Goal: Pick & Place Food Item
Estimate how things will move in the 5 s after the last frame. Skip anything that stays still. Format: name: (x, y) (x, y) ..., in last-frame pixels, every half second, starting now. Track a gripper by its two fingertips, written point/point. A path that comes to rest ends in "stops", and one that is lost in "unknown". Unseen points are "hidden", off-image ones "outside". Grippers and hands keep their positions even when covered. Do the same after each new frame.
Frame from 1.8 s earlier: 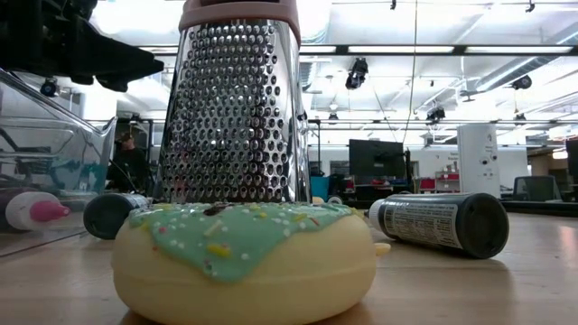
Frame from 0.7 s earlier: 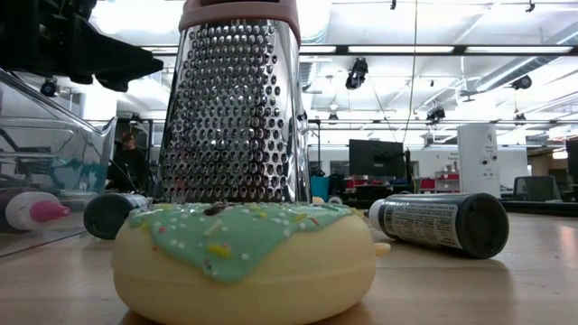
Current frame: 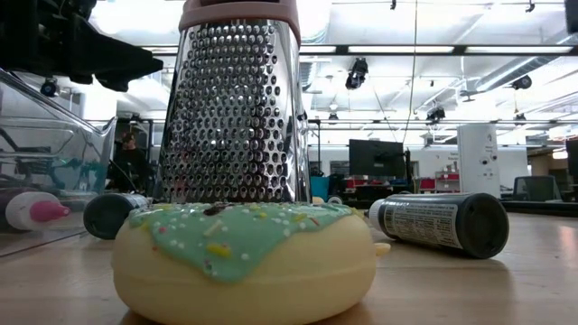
robot's left gripper: (162, 63)/(150, 56) (162, 63)/(150, 56) (165, 70)/(156, 62) (164, 88)/(164, 82) (174, 96)/(177, 92) (179, 110)/(181, 107) (178, 120)/(181, 119) stops
robot's right gripper: outside (504, 77)/(487, 81) (440, 48)/(425, 57) (417, 82)/(403, 87) (386, 101)/(378, 104) (348, 131)/(342, 134) (324, 164)/(319, 164) (316, 175)/(310, 175) (312, 195)/(306, 195) (307, 205)/(302, 205) (310, 215)/(309, 214)

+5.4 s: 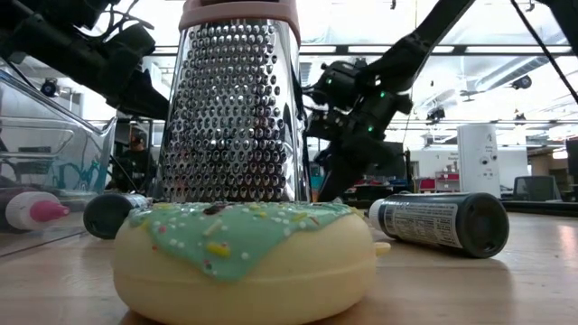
plain tan toy donut: (298, 200) (337, 174) (388, 138) (470, 115) (562, 95) hidden hidden hidden hidden hidden hidden
robot's right gripper: (318, 205)/(318, 205) (345, 170)/(345, 170) (398, 135)/(398, 135) (477, 120)/(477, 120) outside outside outside outside outside outside outside

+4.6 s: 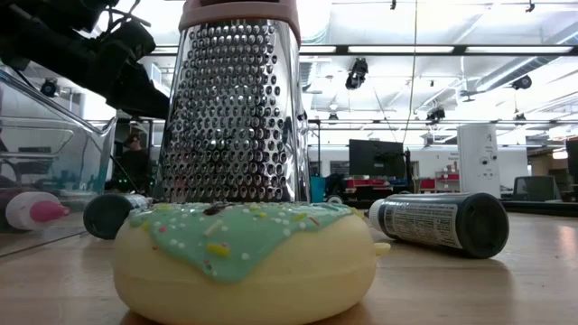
plain tan toy donut: hidden hidden hidden hidden (529, 50) (465, 20) (414, 5) (399, 13) (388, 20) stops
robot's left gripper: (185, 118)/(183, 115) (185, 118)/(183, 115) (185, 118)/(183, 115) (186, 118)/(183, 114) (199, 62)/(191, 49) (199, 18)/(187, 2) outside outside (357, 7)/outside (369, 12)/outside (376, 21)/(381, 5)
robot's right gripper: outside outside outside outside outside outside (395, 22)/(395, 22) (391, 32)/(391, 32) (389, 35)/(389, 35) stops

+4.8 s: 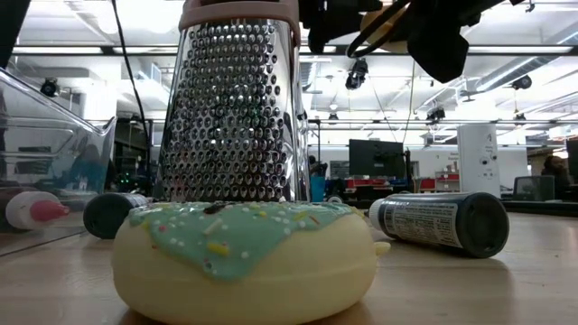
plain tan toy donut: (391, 23) (392, 23) (393, 23) (393, 23) (390, 20) (371, 4) (362, 9) hidden hidden hidden hidden
metal box grater: (234, 113) (234, 113) (234, 113) (234, 113) (234, 113) (234, 113) (234, 113) (234, 113) (221, 111) stops
dark paint bottle: (119, 216) (119, 216) (119, 216) (119, 216) (119, 216) (119, 216) (119, 216) (119, 216) (90, 217) (83, 218) (83, 218)
clear plastic bin: (47, 164) (47, 164) (47, 164) (47, 164) (47, 164) (47, 164) (47, 164) (47, 164) (37, 166) stops
bottle with pink nozzle: (20, 209) (20, 209) (20, 209) (20, 209) (20, 209) (20, 209) (20, 209) (20, 209) (5, 210) stops
robot's left gripper: (376, 19)/(380, 3) (377, 19)/(381, 3) (379, 14)/outside (395, 25)/(400, 11) (394, 8)/(394, 8) outside (365, 0)/(365, 0) outside outside outside outside
robot's right gripper: (389, 37)/(389, 37) (389, 37)/(389, 36) (388, 37)/(388, 36) (388, 37)/(388, 37) (388, 35)/(388, 35) (385, 27)/(386, 24) (376, 20)/(382, 12) outside outside outside outside

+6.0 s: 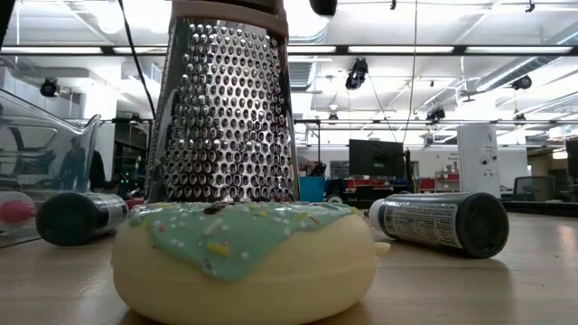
plain tan toy donut: hidden (412, 0) (410, 0) (408, 0) (407, 0) (405, 0) (402, 0) (396, 0) (393, 0) (408, 9) (466, 50)
robot's right gripper: outside outside outside outside outside outside outside outside outside outside (482, 45)/(482, 45)

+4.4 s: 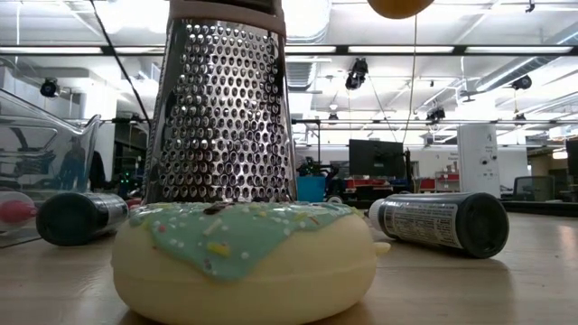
plain tan toy donut: (400, 0) (442, 43) (565, 77) hidden hidden hidden hidden hidden hidden hidden hidden
robot's left gripper: outside outside outside (202, 0)/outside (202, 1)/outside (202, 0)/outside (202, 1)/outside (198, 3)/outside (176, 37)/(169, 31) (167, 59)/(159, 54) (167, 57)/(158, 51)
robot's right gripper: outside (465, 29)/(465, 29) outside outside outside outside outside outside (451, 26)/(440, 29) (368, 113)/(375, 120) (388, 145)/(402, 156)

